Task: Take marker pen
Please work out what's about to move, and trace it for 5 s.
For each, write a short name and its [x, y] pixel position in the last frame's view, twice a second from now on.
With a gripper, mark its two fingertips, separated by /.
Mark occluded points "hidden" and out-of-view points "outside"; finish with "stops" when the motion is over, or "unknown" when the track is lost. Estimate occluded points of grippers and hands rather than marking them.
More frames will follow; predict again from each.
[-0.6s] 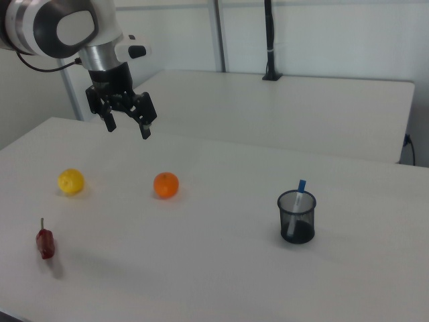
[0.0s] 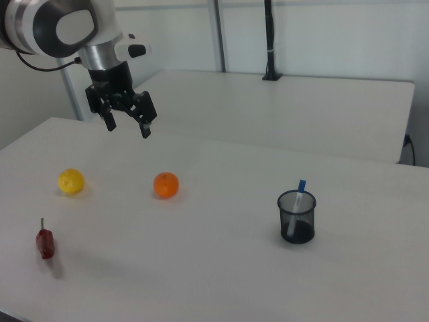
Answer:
blue and white marker pen: [296, 209] [296, 209] [296, 209] [296, 209] [296, 209] [296, 209] [296, 209] [296, 209] [296, 209] [295, 196] [292, 162]
gripper: [147, 137]/[115, 131] [149, 136]/[118, 130] [152, 135]/[121, 129] [203, 121]/[173, 116] [258, 127]/[229, 121] [296, 151]/[268, 145] [306, 171]/[284, 166] [312, 183]/[293, 178] [307, 187]/[300, 186] [310, 183]/[304, 182] [315, 137]/[309, 136]

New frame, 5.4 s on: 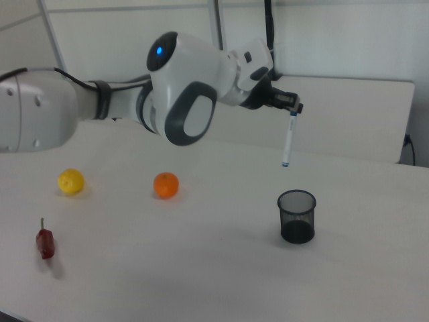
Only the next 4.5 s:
blue and white marker pen: [290, 135] [225, 135] [181, 147] [150, 167] [120, 187] [124, 198] [128, 209] [131, 218] stops
gripper: [301, 109]/[294, 108] [245, 104]/[239, 102] [182, 127]/[176, 125] [149, 150]/[144, 148] [138, 171]/[133, 170] [136, 192]/[131, 191] [140, 197]/[132, 195] [148, 190]/[123, 183] [147, 163]/[121, 155] [129, 147]/[102, 138]

